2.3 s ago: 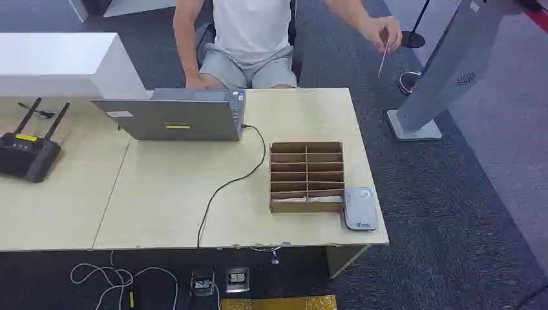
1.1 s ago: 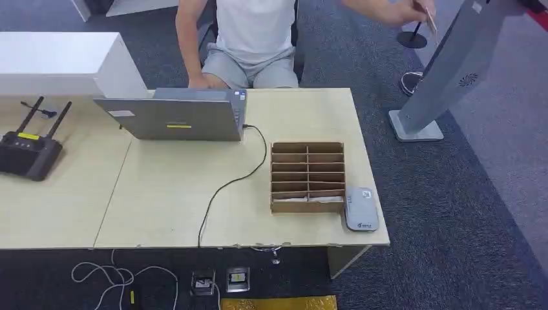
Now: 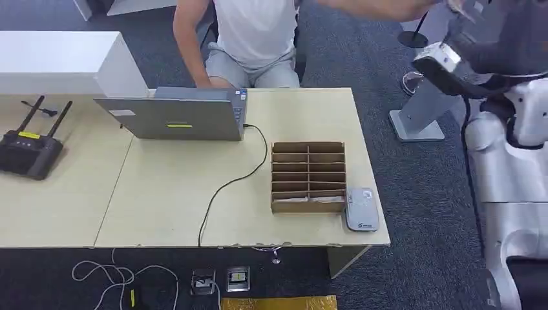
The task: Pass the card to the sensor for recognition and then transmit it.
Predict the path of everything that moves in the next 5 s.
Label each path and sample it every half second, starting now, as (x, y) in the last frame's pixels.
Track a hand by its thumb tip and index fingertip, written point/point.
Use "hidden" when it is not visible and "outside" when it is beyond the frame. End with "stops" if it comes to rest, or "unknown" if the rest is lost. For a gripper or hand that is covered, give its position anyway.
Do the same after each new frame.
beige printed card: (462, 12) (372, 52) (329, 84) (313, 107) (305, 120) (303, 125) (307, 126) (328, 128) (366, 144) (379, 161) (370, 177)
robot hand: (447, 36)/(484, 2) (370, 63)/(395, 3) (328, 95)/(325, 32) (308, 118)/(303, 64) (303, 124)/(299, 112) (304, 125)/(299, 120) (310, 124)/(305, 123) (332, 125)/(327, 124) (369, 141)/(365, 140) (381, 160)/(375, 158) (374, 176)/(368, 174)
human hand on the right: (449, 7)/(460, 9) (354, 43)/(364, 42) (315, 75)/(325, 74) (302, 100)/(310, 98) (296, 109)/(304, 107) outside outside outside outside outside outside

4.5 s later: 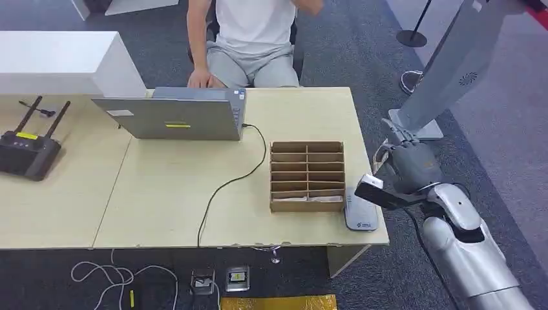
beige printed card: (379, 161) (370, 177) (360, 193) (355, 202) (356, 201) (358, 200) (375, 159) (392, 119) (394, 74) (337, 30) (311, 38)
robot hand: (381, 160)/(375, 158) (374, 176)/(368, 174) (367, 192)/(362, 190) (363, 202)/(358, 199) (364, 202)/(359, 199) (365, 201)/(360, 198) (381, 158)/(376, 153) (398, 116)/(393, 109) (403, 73)/(400, 63) (343, 28)/(341, 16) (315, 28)/(310, 15)
human hand on the right: outside outside outside (257, 69)/(260, 76) (256, 70)/(259, 77) (254, 70)/(258, 77) (254, 69)/(258, 75) (254, 68)/(258, 74) (258, 57)/(262, 63) (302, 51)/(321, 55) (286, 28)/(303, 40)

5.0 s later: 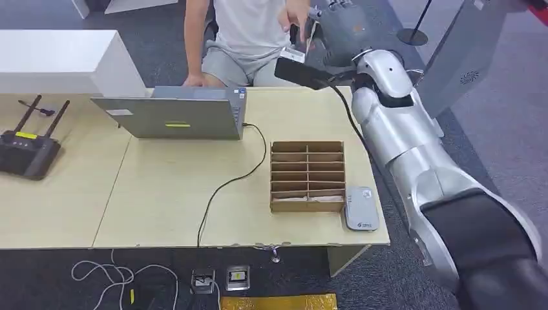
beige printed card: (311, 38) (297, 56) (289, 67) hidden (343, 97) (340, 100) stops
robot hand: (315, 28)/(310, 15) (302, 46)/(294, 21) (294, 52)/(286, 17) (297, 43)/(308, 5) (316, 65)/(351, 22) (350, 110)/(382, 58) (352, 139)/(380, 79) (348, 185)/(369, 125) (340, 203)/(357, 147) (331, 219)/(342, 166) (322, 225)/(327, 175)
human hand on the left: (205, 83)/(198, 90) (206, 83)/(198, 89) (207, 82)/(198, 89) (208, 82)/(200, 89) (209, 83)/(201, 89) (210, 84)/(201, 91) (215, 84)/(207, 92) (223, 86)/(216, 92) (217, 61)/(208, 71) (214, 42)/(205, 52) (218, 37)/(209, 45)
human hand on the right: (286, 28)/(303, 40) (286, 48)/(297, 55) (294, 63)/(300, 67) (317, 76)/(325, 81) (337, 88)/(348, 92) (338, 92)/(358, 101) (328, 104)/(351, 109) (337, 104)/(352, 109) stops

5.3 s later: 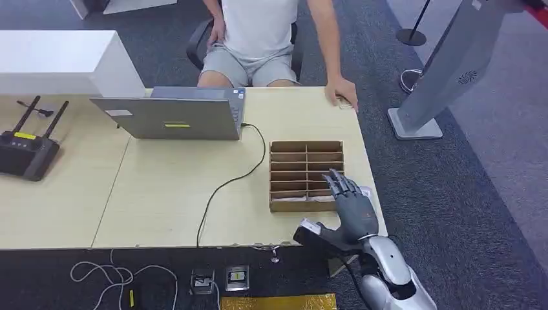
white and yellow card: (325, 200) (325, 200) (325, 200) (325, 200) (326, 200) (326, 200) (335, 181) (350, 149) (364, 118) (375, 85) (384, 51)
robot hand: (318, 224)/(324, 176) (316, 221)/(323, 172) (320, 219)/(328, 170) (324, 215)/(332, 172) (327, 209)/(333, 179) (330, 203)/(334, 186) (340, 182)/(344, 168) (355, 150)/(358, 135) (369, 118)/(373, 102) (380, 84)/(383, 66) (387, 49)/(390, 29)
human hand on the left: (222, 39)/(211, 47) (225, 50)/(210, 59) (219, 76)/(208, 82) (224, 82)/(213, 86) (226, 82)/(216, 86) (229, 82)/(220, 86) (229, 82)/(221, 86) (228, 81)/(220, 85) (227, 80)/(220, 84) (229, 80)/(222, 85) (233, 81)/(225, 86)
human hand on the right: (336, 104)/(353, 109) (335, 104)/(353, 109) (335, 105)/(353, 109) (336, 105)/(353, 109) (336, 105)/(353, 108) (337, 105)/(353, 108) (340, 102)/(356, 105) (343, 98)/(360, 101) (347, 93)/(365, 97) (357, 81)/(373, 81) (370, 66)/(383, 58)

